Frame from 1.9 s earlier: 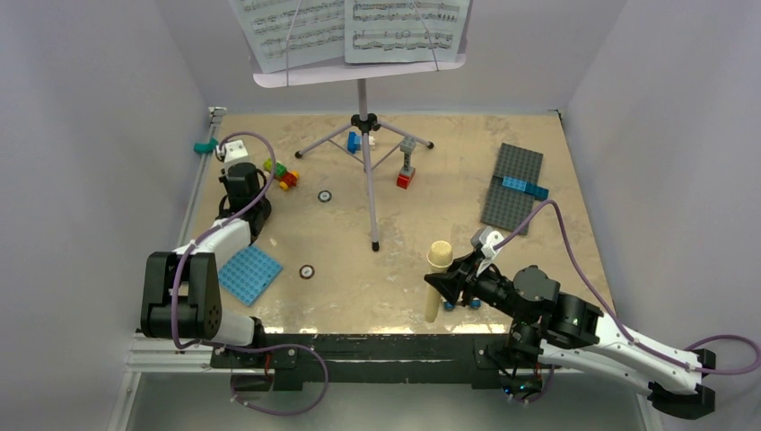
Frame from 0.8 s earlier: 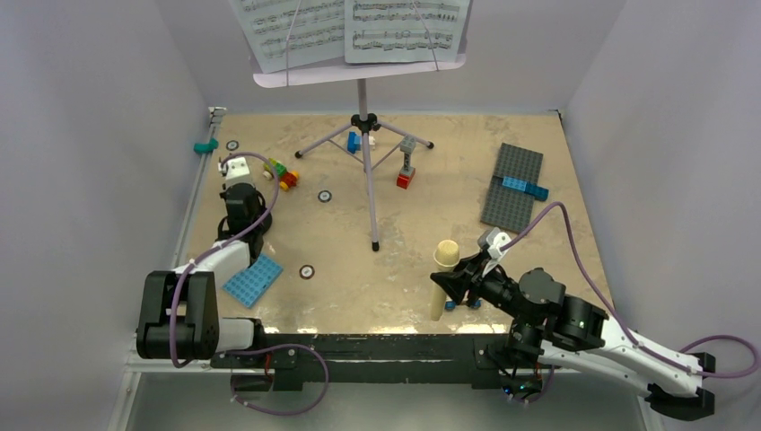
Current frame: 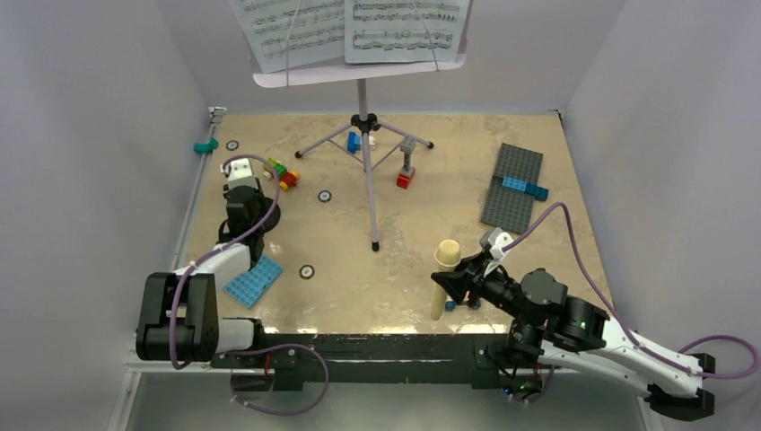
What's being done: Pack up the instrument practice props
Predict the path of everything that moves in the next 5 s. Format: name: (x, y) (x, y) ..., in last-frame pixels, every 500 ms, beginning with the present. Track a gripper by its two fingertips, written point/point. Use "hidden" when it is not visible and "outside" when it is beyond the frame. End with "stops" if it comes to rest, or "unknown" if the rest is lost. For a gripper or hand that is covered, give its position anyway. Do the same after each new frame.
cream toy microphone: (444, 277) (438, 279) (432, 281) (416, 276) (399, 271) (383, 265) (350, 253) (293, 247) (266, 249) (257, 243) (253, 240)
light blue studded baseplate: (251, 279) (251, 279) (251, 279) (244, 273) (237, 267) (231, 262) (231, 262) (233, 265) (239, 272) (246, 275) (250, 277)
robot's left gripper: (244, 195)/(255, 192) (230, 205)/(257, 194) (249, 213)/(282, 203) (364, 253)/(378, 266) (386, 259)/(388, 279) (389, 273)/(388, 280) (357, 251)/(363, 253) (289, 258)/(299, 251) (260, 258)/(267, 248) (252, 248)/(257, 237) (251, 243)/(256, 233)
robot's right gripper: (433, 273)/(441, 264) (434, 273)/(442, 263) (422, 276)/(430, 267) (400, 265)/(407, 257) (382, 262)/(389, 256) (376, 254)/(382, 249) (395, 257)/(411, 244) (406, 268)/(424, 255) (413, 269)/(432, 255) (420, 272)/(439, 257) (422, 271)/(441, 257)

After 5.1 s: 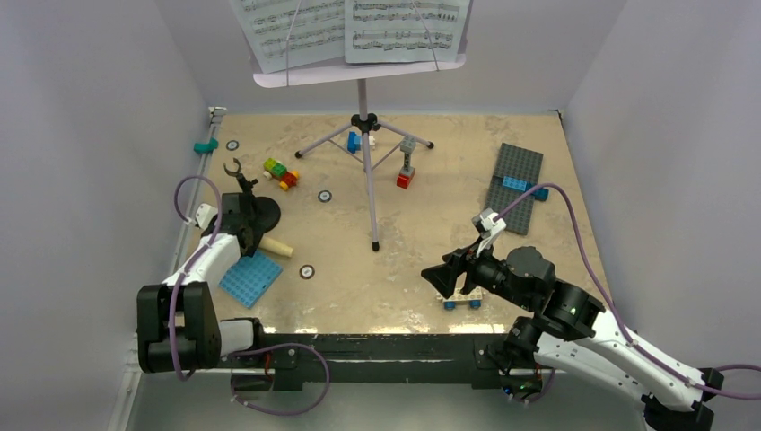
lilac tripod music stand: (363, 105) (363, 105) (363, 105) (363, 105) (363, 105) (363, 105) (368, 107) (370, 115) (367, 122) (364, 129) (361, 133)
grey brick post with red base: (407, 164) (407, 164) (407, 164) (407, 164) (407, 164) (407, 164) (407, 164) (409, 167) (433, 185) (440, 191) (440, 192)
sheet music page: (407, 26) (407, 26) (407, 26) (407, 26) (407, 26) (407, 26) (413, 27) (418, 34) (418, 40) (416, 47) (415, 51)
sheet music page: (294, 29) (294, 29) (294, 29) (294, 29) (294, 29) (294, 29) (300, 30) (299, 33) (293, 37) (287, 41) (284, 45)
robot's left gripper: (252, 244)/(257, 232) (249, 248)/(260, 224) (263, 228)/(283, 202) (332, 203)/(362, 197) (359, 161)/(386, 162) (368, 166)/(382, 168) (374, 169)/(378, 169) (374, 180)/(378, 181) (370, 190)/(375, 191) (368, 198)/(372, 199) (365, 208)/(369, 209)

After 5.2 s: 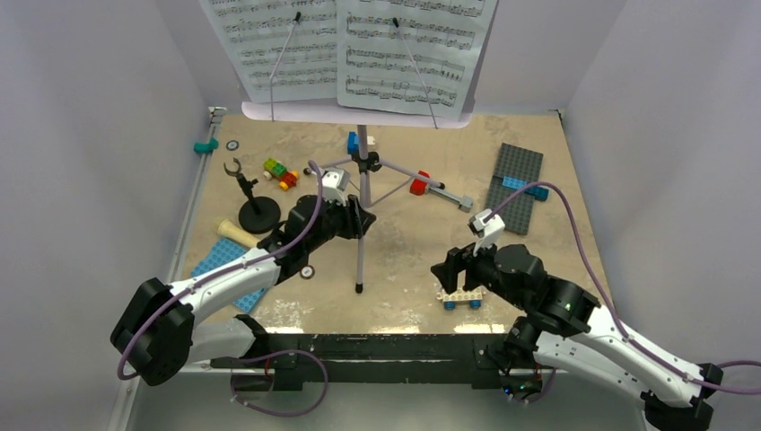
sheet music page: (415, 52) (415, 52) (415, 52) (415, 52) (415, 52) (415, 52) (415, 52) (415, 52) (415, 52) (416, 52) (434, 52)
robot's left gripper: (361, 212)/(374, 215) (347, 198)/(372, 205) (352, 196)/(370, 211) (336, 158)/(349, 181) (349, 128)/(357, 157) (382, 108)/(392, 130) (397, 89)/(409, 106) (410, 73)/(424, 84) (418, 62)/(425, 66) (424, 63)/(424, 64) (427, 66)/(427, 66)
robot's right gripper: (432, 267)/(456, 253) (458, 229)/(485, 213) (485, 140)/(517, 126) (455, 115)/(480, 103) (452, 105)/(475, 96) (450, 100)/(463, 95) (452, 97)/(456, 95) (454, 95)/(454, 95) (452, 97)/(452, 97) (455, 97)/(455, 97) (477, 97)/(477, 97)

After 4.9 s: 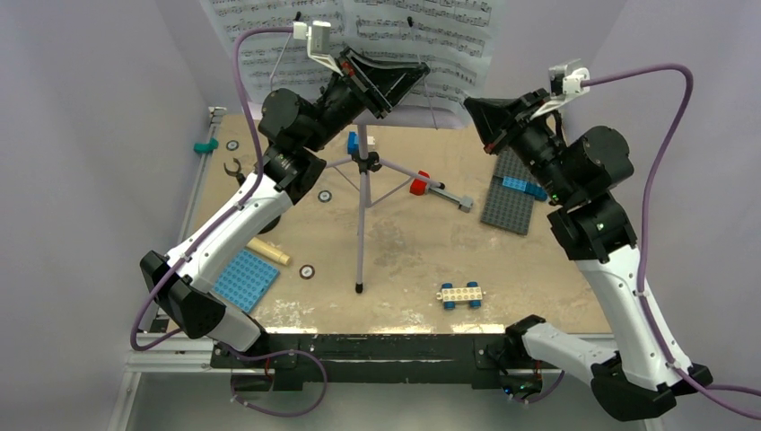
sheet music page: (424, 52) (475, 60) (472, 131) (502, 227) (491, 248) (471, 262) (448, 263) (477, 209) (468, 151) (484, 127) (497, 137)
robot's left gripper: (427, 65)/(427, 65) (427, 66)/(427, 66) (430, 65)/(430, 65) (427, 73)/(435, 82) (420, 123)/(426, 140) (419, 220)/(426, 237) (354, 236)/(369, 245) (344, 238)/(366, 245) (344, 240)/(366, 247) (348, 242)/(374, 249) (350, 243)/(376, 251)
robot's right gripper: (470, 97)/(470, 97) (526, 108)/(526, 108) (569, 140)/(569, 140) (557, 172)/(557, 172) (533, 202)/(533, 202) (509, 216)/(509, 216) (483, 219)/(483, 219) (516, 162)/(516, 162) (515, 150)/(515, 150) (517, 104)/(517, 104) (508, 154)/(508, 154)

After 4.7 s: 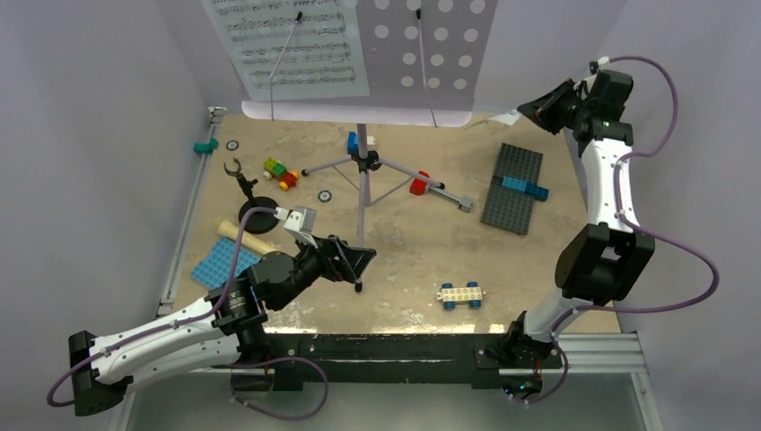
sheet music page: (490, 118) (502, 147) (478, 149) (475, 156) stops
robot's left gripper: (348, 242)/(374, 249) (352, 245)/(379, 253) (355, 246)/(382, 254) (356, 247)/(383, 255) (339, 237)/(369, 241) (296, 183)/(331, 187) (208, 122)/(256, 130) (221, 70)/(280, 85) (234, 80)/(290, 97) (234, 88)/(289, 104) (230, 91)/(285, 109)
robot's right gripper: (521, 110)/(521, 110) (508, 155)/(508, 155) (489, 171)/(489, 171) (489, 177)/(498, 185) (503, 139)/(521, 156) (442, 202)/(463, 200) (395, 206)/(418, 186) (368, 130)/(400, 111) (347, 90)/(389, 75) (338, 74)/(376, 62) (327, 73)/(355, 63)

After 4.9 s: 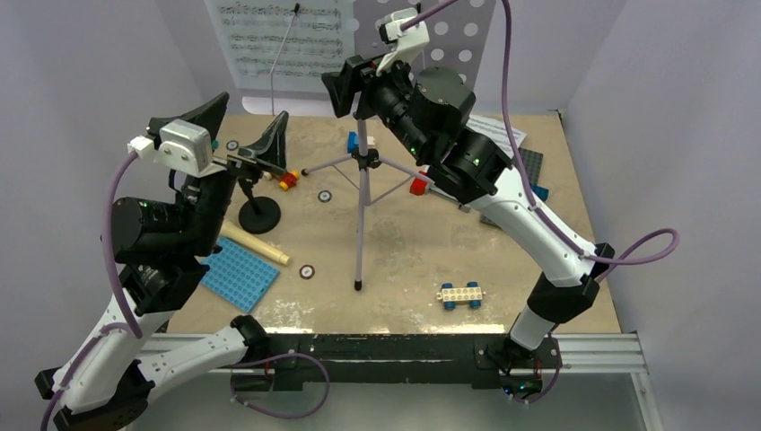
robot's left gripper: (231, 91)/(286, 108) (234, 94)/(288, 111) (230, 95)/(284, 112) (210, 93)/(267, 102) (231, 62)/(283, 74) (268, 62)/(310, 77) (277, 58)/(299, 66) (283, 61)/(291, 64) (295, 70)/(295, 70) (251, 65)/(282, 77) (264, 63)/(286, 72)
robot's right gripper: (326, 72)/(356, 62) (336, 81)/(352, 76) (358, 50)/(398, 29) (362, 32)/(404, 6) (337, 79)/(372, 55) (336, 101)/(370, 79) (345, 101)/(379, 79) stops

